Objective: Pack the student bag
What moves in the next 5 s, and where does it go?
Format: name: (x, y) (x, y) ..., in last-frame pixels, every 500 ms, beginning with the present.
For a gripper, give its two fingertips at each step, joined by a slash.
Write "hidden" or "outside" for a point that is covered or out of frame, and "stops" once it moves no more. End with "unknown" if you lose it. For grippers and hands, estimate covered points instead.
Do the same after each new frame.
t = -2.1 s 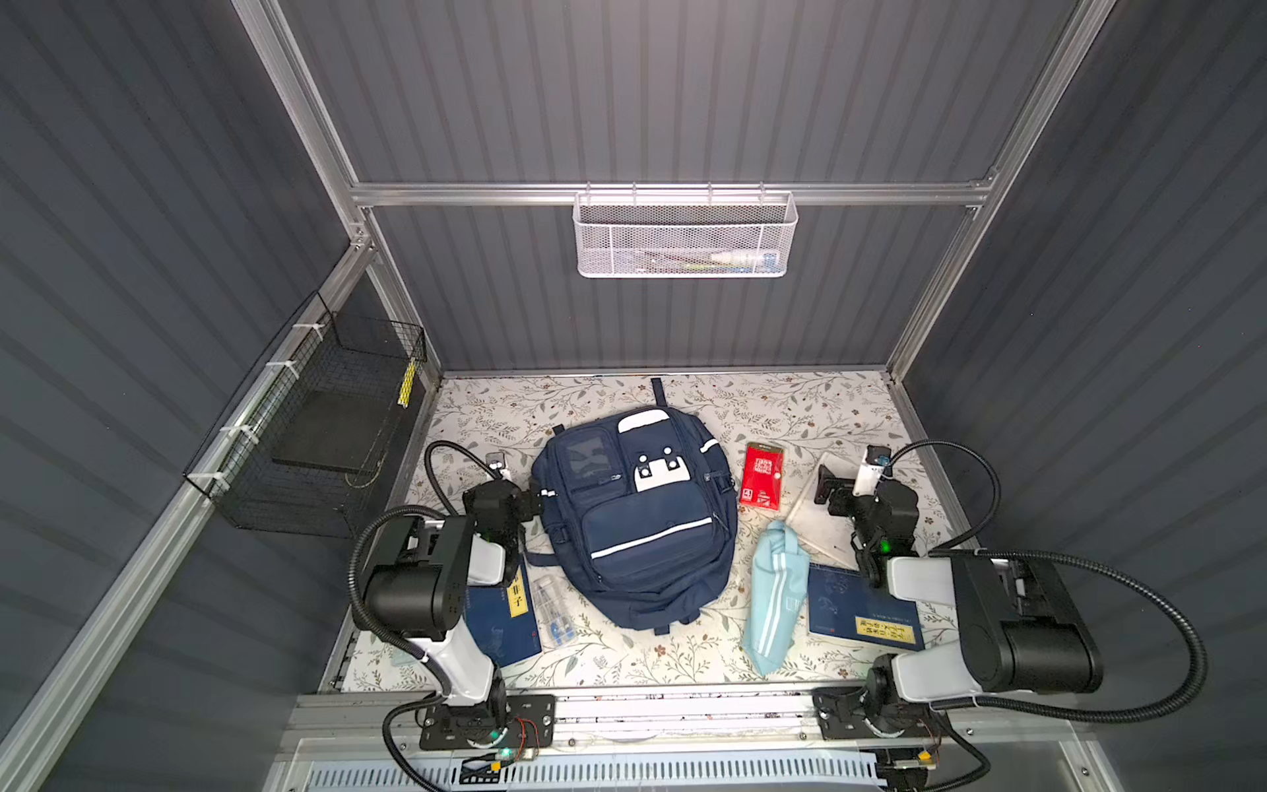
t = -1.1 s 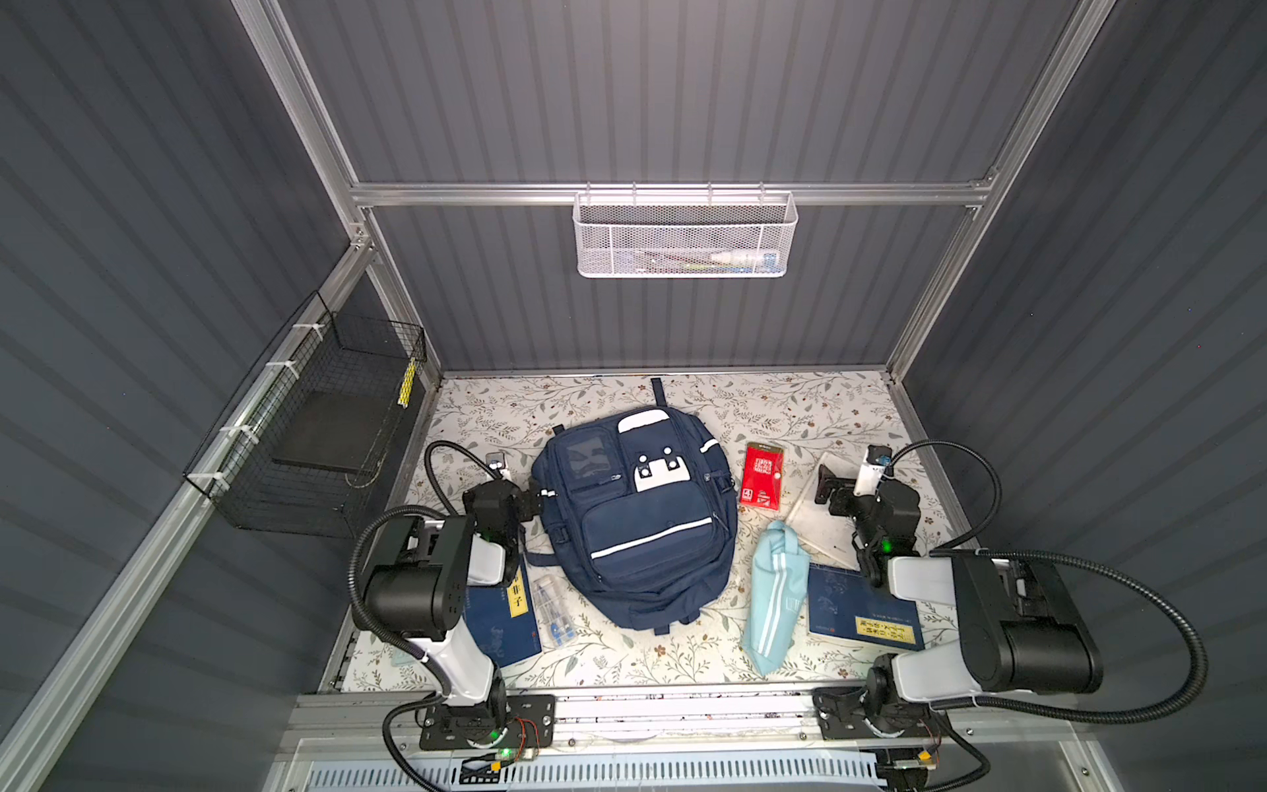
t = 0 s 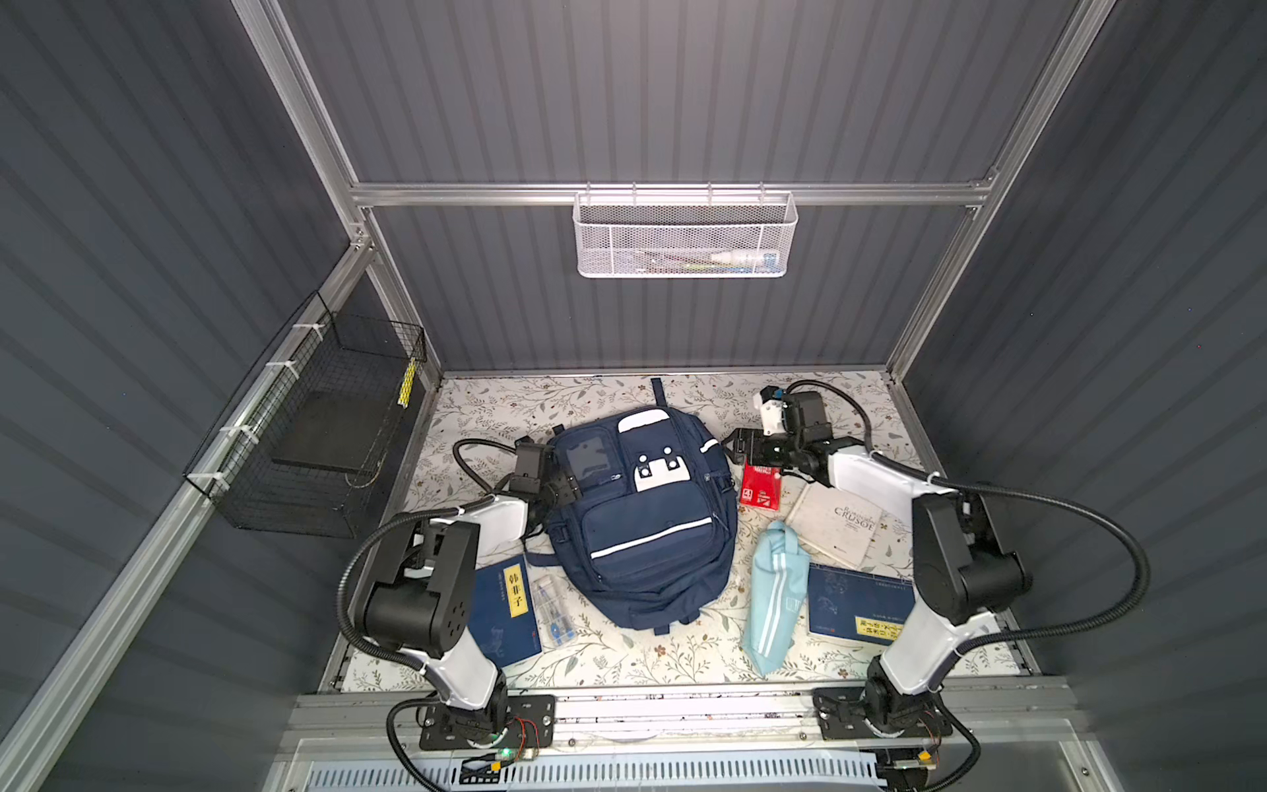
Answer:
navy backpack: (636, 515) (644, 497) (637, 480) (636, 477) (639, 468) (636, 451) (636, 451) (636, 451) (632, 450) stops
robot's left gripper: (545, 494)/(575, 481) (575, 443)/(590, 436) (586, 404)/(615, 389) (568, 462)/(601, 449) (583, 503)/(603, 494) (560, 439)/(587, 430) (576, 473)/(608, 463) (592, 514)/(620, 504) (641, 521)/(665, 520) (653, 519)/(670, 520) (665, 514)/(665, 514)
robot's right gripper: (721, 445)/(751, 446) (714, 461)/(724, 461) (711, 473)/(728, 469) (709, 441)/(731, 432) (709, 476)/(727, 471) (699, 479)/(716, 463) (702, 502)/(710, 479) (701, 512)/(707, 490) (688, 498)/(688, 497) (674, 504)/(674, 503) (673, 503)/(673, 502)

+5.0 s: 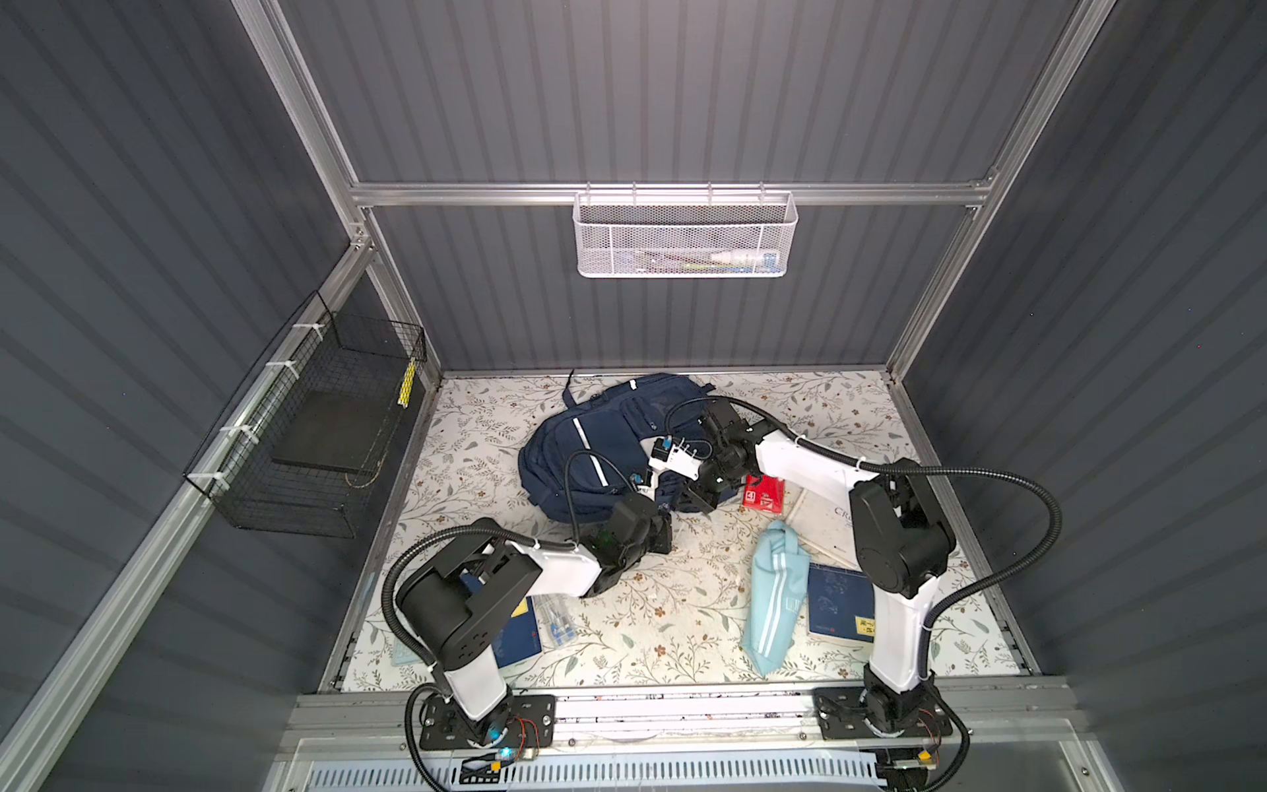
robot's left gripper: (665, 514)/(665, 514) (654, 521)/(655, 521) (648, 523)/(648, 523) (648, 528)/(648, 528) (638, 527)/(657, 528) (635, 527)/(659, 529) (638, 520)/(666, 523) (649, 517)/(663, 517) (643, 519)/(643, 519) (647, 527)/(652, 528) (640, 530)/(661, 535)

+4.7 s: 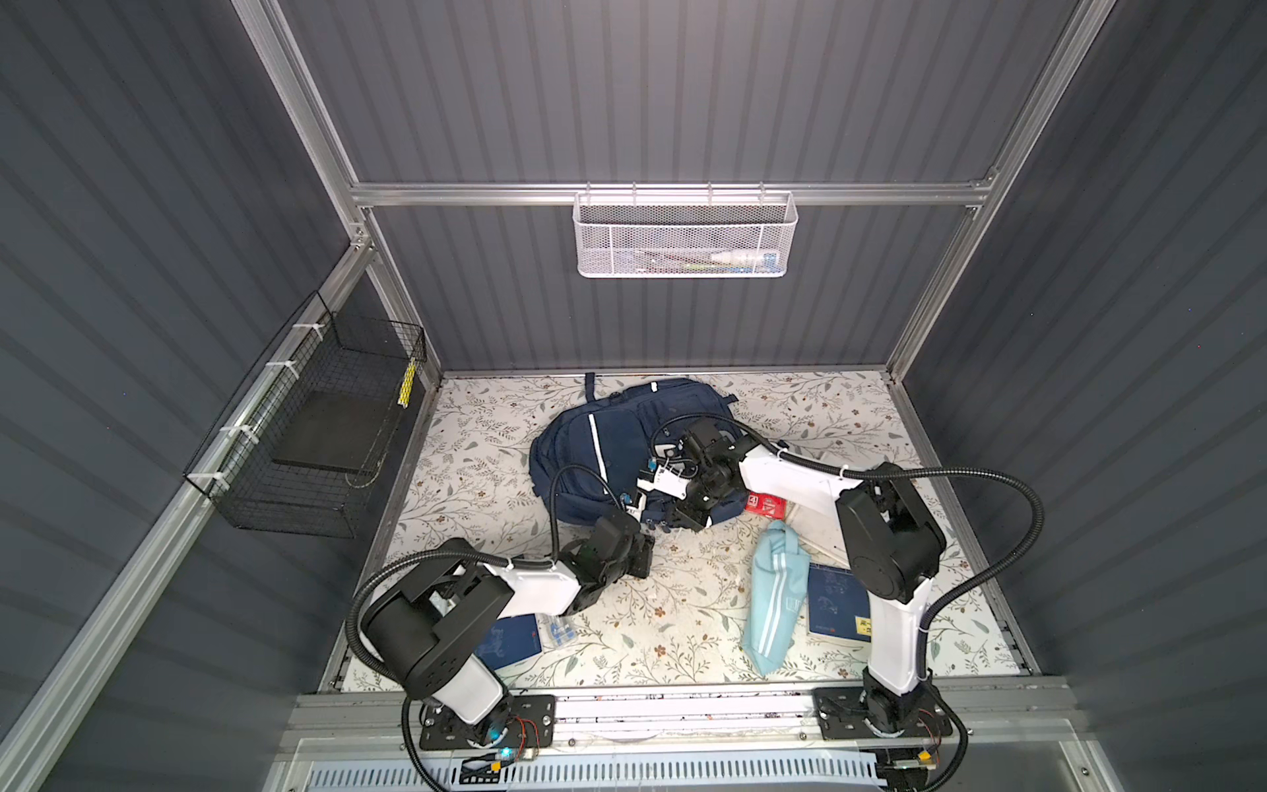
robot's left gripper: (639, 536)/(654, 540) (644, 525)/(660, 529) (639, 525)/(641, 525) (612, 524)/(613, 524) (599, 525)/(600, 525) (602, 524)/(603, 524) (562, 507)/(563, 506) (592, 517)/(593, 517) (609, 528)/(611, 528) (575, 522)/(576, 521) (588, 506)/(589, 505)
robot's right gripper: (667, 521)/(667, 521) (667, 519)/(667, 519) (666, 519)/(666, 519) (668, 521)/(668, 520) (668, 523)/(676, 501) (619, 511)/(619, 509) (626, 514)/(626, 514) (657, 499)/(662, 482) (621, 538)/(624, 511) (635, 530)/(635, 529) (658, 517)/(665, 492)

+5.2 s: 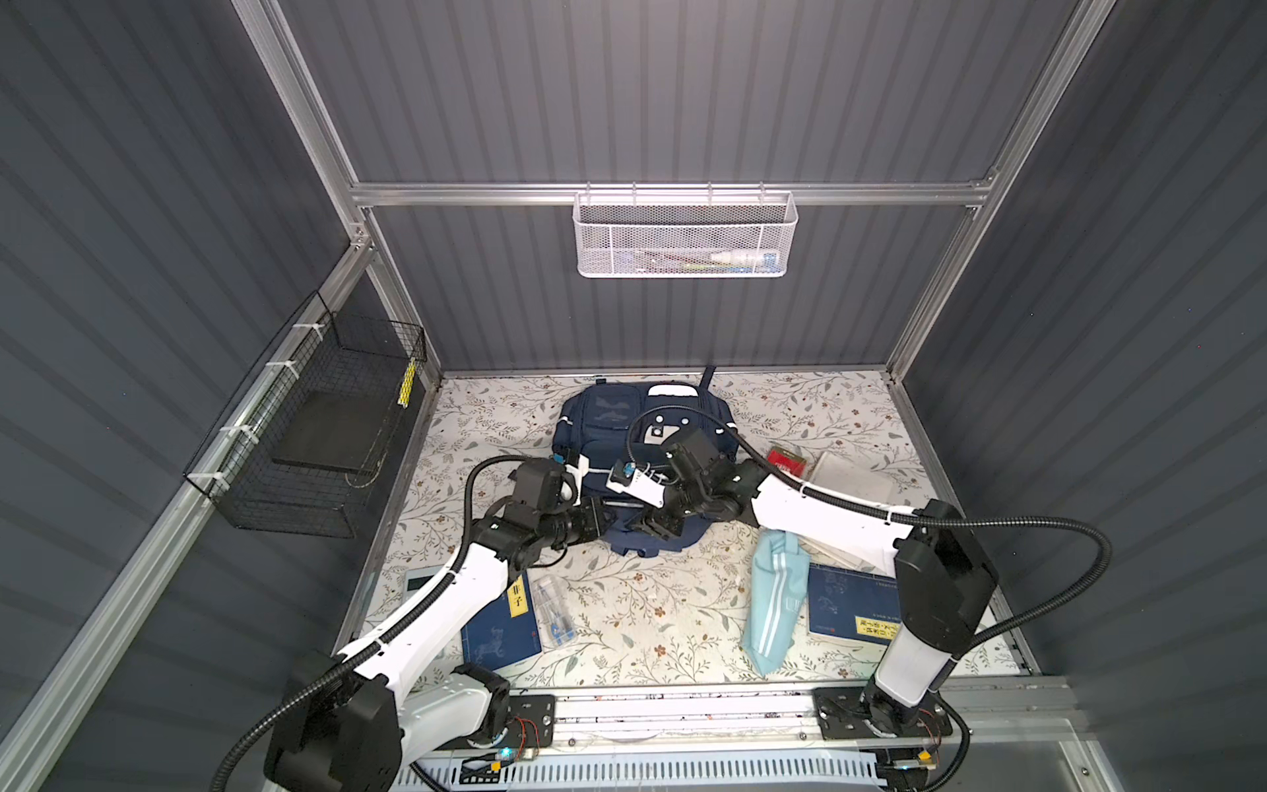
robot's left gripper: (613, 514)/(614, 514) (606, 524)/(607, 524) (579, 509)/(580, 509) (614, 531)/(615, 531) (586, 524)/(587, 523) (563, 500)/(564, 500) (546, 494)/(561, 489) (577, 454)/(622, 448) (750, 463)/(785, 472) (795, 492)/(822, 499) (799, 504)/(825, 511)
robot's right gripper: (627, 526)/(635, 496) (629, 529)/(629, 528) (643, 523)/(644, 523) (624, 532)/(630, 508) (621, 538)/(621, 537) (627, 544)/(627, 543) (638, 544)/(639, 536) (687, 493)/(717, 472) (831, 483)/(872, 502) (865, 501)/(901, 527) (849, 503)/(878, 527)

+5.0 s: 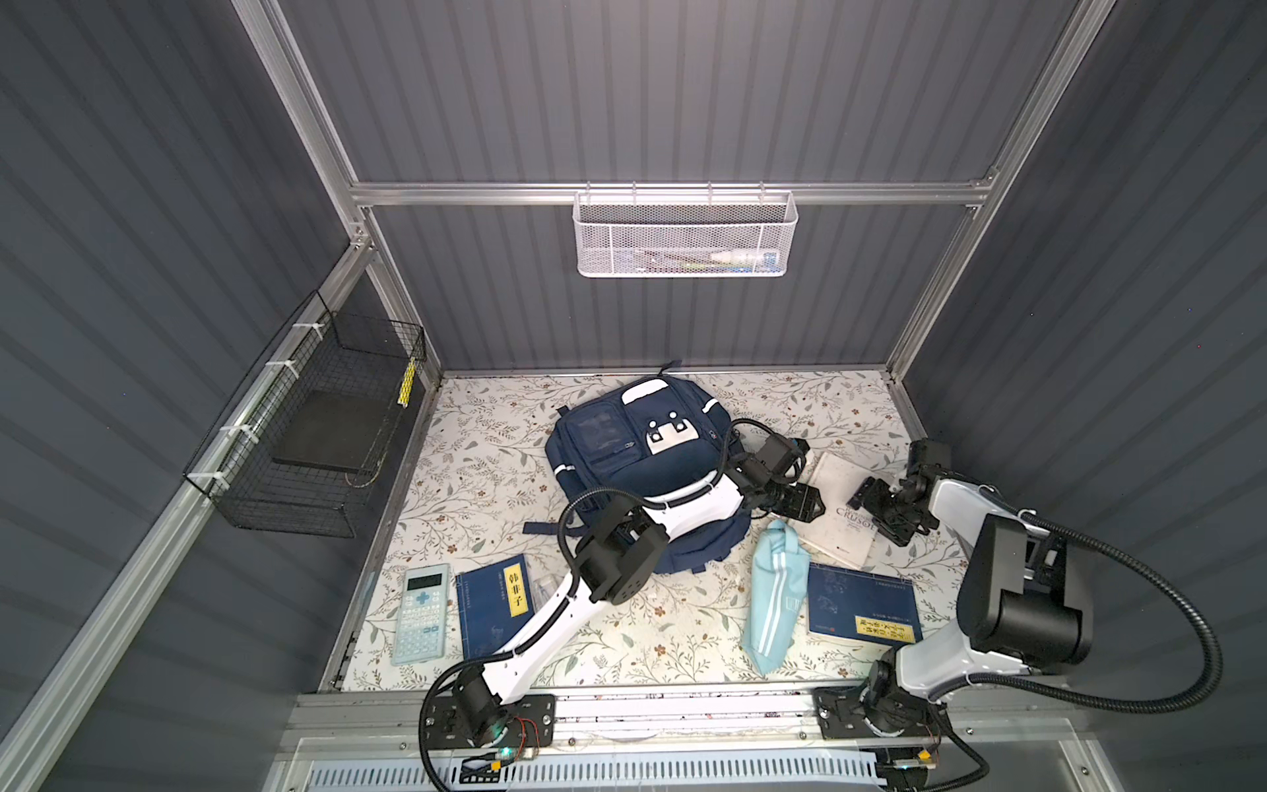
white book: (837, 509) (838, 498) (839, 486) (833, 474) (801, 456) (775, 452) (793, 483) (802, 487) (792, 489) (741, 496) (688, 481)
robot's left gripper: (799, 504)/(825, 511) (805, 497)/(825, 495) (817, 496)/(824, 494) (816, 474)/(821, 472) (783, 462)/(788, 461) (747, 471)/(765, 464) (678, 470)/(718, 473) (673, 485)/(712, 510) (700, 498)/(701, 499) (694, 429)/(696, 430) (695, 422)/(697, 423)
robot's right gripper: (849, 503)/(878, 527) (852, 498)/(873, 517) (857, 496)/(866, 505) (842, 460)/(863, 480) (812, 444)/(828, 456) (797, 447)/(799, 449) (823, 472)/(827, 474) (829, 478)/(832, 480) (828, 480)/(831, 483) (778, 488)/(781, 491) (694, 449)/(697, 452)

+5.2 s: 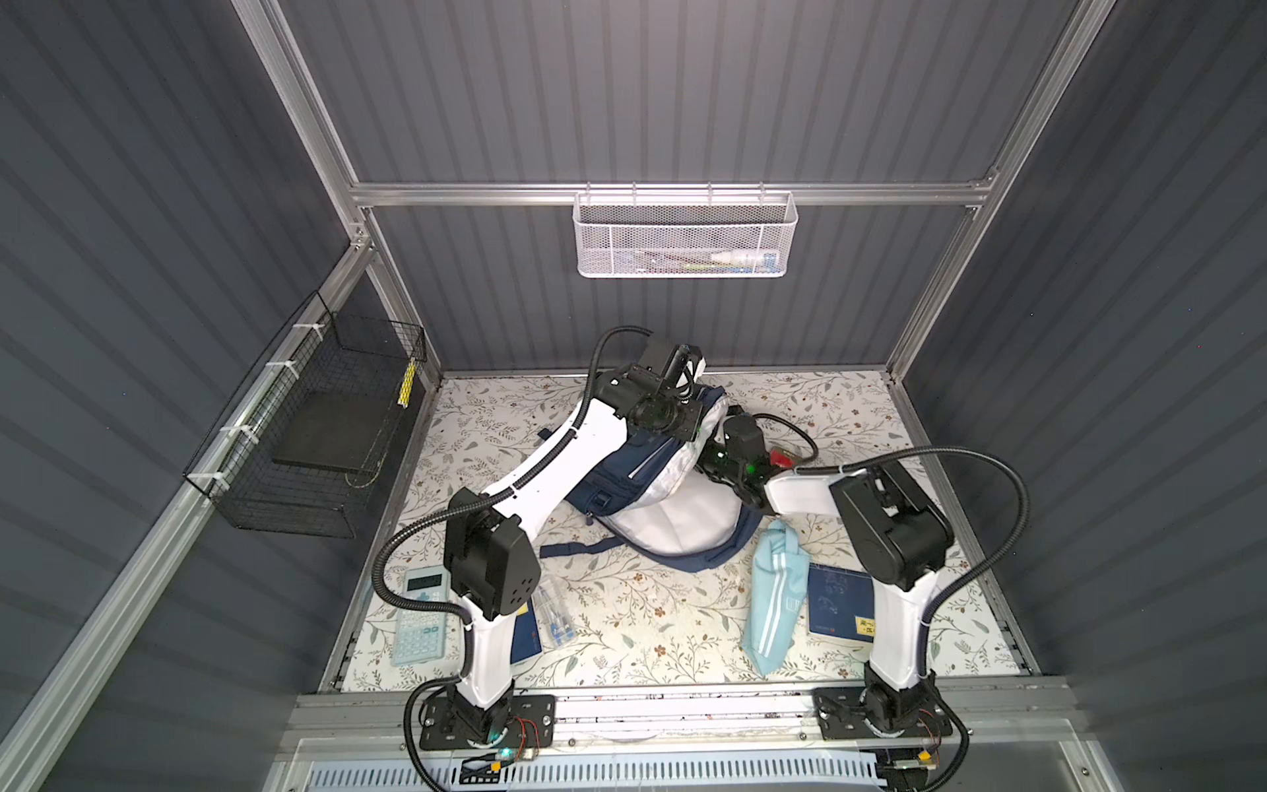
navy book with yellow label: (865, 606) (865, 606) (865, 606) (865, 606) (865, 606) (863, 594) (850, 571) (830, 546) (825, 544) (814, 530) (812, 529)
robot's left gripper: (693, 421)/(696, 422) (677, 428)/(685, 430) (686, 434)/(731, 452) (738, 476)/(781, 501) (744, 479)/(788, 500) (745, 481)/(788, 502) (758, 482)/(793, 498) (791, 513)/(814, 521) (800, 508)/(828, 518) (800, 508)/(828, 515) (775, 496)/(810, 501)
robot's right gripper: (674, 438)/(677, 441) (688, 437)/(708, 452) (774, 507)/(810, 529) (815, 590)/(858, 630) (810, 597)/(849, 641) (837, 595)/(875, 643) (835, 538)/(869, 576) (847, 533)/(877, 568) (842, 536)/(856, 558) (845, 538)/(848, 542) (861, 531)/(863, 535)

